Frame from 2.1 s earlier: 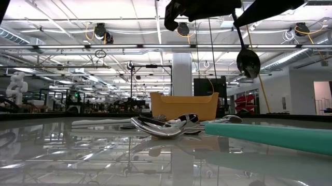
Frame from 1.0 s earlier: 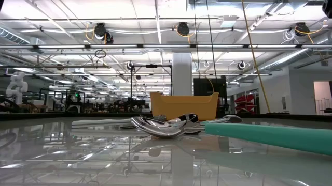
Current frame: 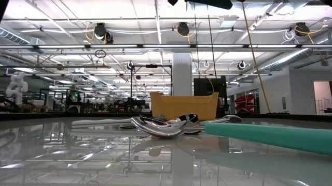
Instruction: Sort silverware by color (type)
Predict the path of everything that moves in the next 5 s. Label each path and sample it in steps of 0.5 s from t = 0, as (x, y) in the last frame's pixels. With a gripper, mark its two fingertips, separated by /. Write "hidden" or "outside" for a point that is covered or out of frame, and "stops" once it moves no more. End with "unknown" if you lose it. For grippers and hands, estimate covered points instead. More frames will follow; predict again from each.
robot's left gripper: (231, 8)/(244, 1) (233, 7)/outside (233, 7)/outside (233, 8)/outside (221, 26)/(233, 20) (211, 60)/(222, 59) (219, 84)/(232, 84) (222, 82)/(233, 83) (215, 103)/(227, 103) (212, 111)/(224, 111) (214, 124)/(227, 125)
robot's right gripper: outside outside outside outside outside (304, 27)/(298, 28) (289, 35)/(284, 34) (286, 35)/(282, 35) stops

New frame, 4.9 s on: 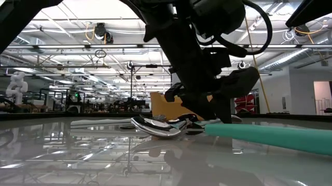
white-handled spoon: (217, 121) (219, 121) (226, 99) (233, 76) (236, 52) hidden (195, 12) (224, 30) hidden hidden hidden
robot's left gripper: (214, 124)/(226, 125) (217, 125)/(226, 126) (222, 125)/(224, 125) (239, 99)/(240, 99) (232, 38)/(233, 37) outside (192, 27)/(194, 27) (226, 22)/(228, 21) outside outside outside
robot's right gripper: (285, 35)/(281, 35) (285, 35)/(281, 35) (283, 33)/(279, 33) (301, 30)/(295, 30) (306, 25)/(300, 26) (296, 37)/(291, 37) (289, 57)/(283, 56) (285, 74)/(278, 73) (280, 44)/(271, 46) outside outside

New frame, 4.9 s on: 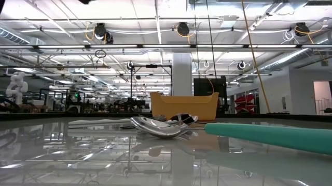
white-handled spoon: hidden hidden hidden hidden hidden hidden hidden (186, 62) (178, 78) (172, 91) (177, 90)
robot's left gripper: outside outside outside outside outside outside outside (184, 25)/(189, 19) (167, 33)/(171, 29) (165, 33)/(168, 28) (157, 29)/(160, 24)
robot's right gripper: outside outside outside outside outside (217, 14)/(216, 16) (194, 55)/(194, 55) (192, 94)/(192, 93) (189, 105)/(189, 104) (189, 107)/(190, 105) (195, 96)/(196, 95)

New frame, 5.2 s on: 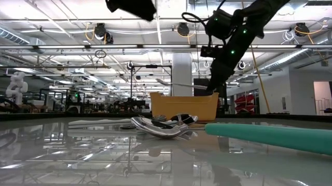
robot's left gripper: (154, 22)/(156, 16) (156, 19)/(158, 13) (156, 19)/(158, 13) (155, 20)/(157, 14) (155, 25)/(159, 19) (163, 73)/(168, 72) (174, 99)/(182, 98) (182, 97)/(192, 95) (176, 103)/(187, 101) (172, 114)/(182, 113) (175, 117)/(186, 115)
robot's right gripper: (204, 93)/(204, 93) (206, 95)/(207, 94) (205, 94)/(206, 93) (204, 71)/(204, 71) (222, 70)/(219, 71) (243, 73)/(239, 74) (260, 64)/(255, 67) (265, 36)/(260, 42) (269, 25)/(263, 31) stops

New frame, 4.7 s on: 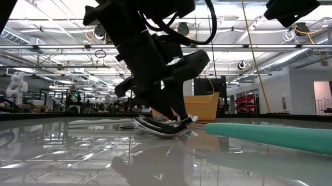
white-handled spoon: (134, 121) (137, 121) (139, 120) (147, 102) (161, 56) (175, 10) hidden hidden hidden hidden hidden
robot's left gripper: (172, 117)/(183, 116) (174, 117)/(185, 116) (176, 124)/(187, 123) (183, 120)/(187, 120) (195, 101)/(196, 101) (207, 17)/(207, 17) outside outside outside outside outside
robot's right gripper: (268, 24)/(262, 30) (268, 24)/(262, 30) (268, 25)/(262, 30) (268, 25)/(262, 31) (269, 25)/(262, 31) (271, 25)/(264, 30) (272, 7)/(263, 13) outside outside outside outside

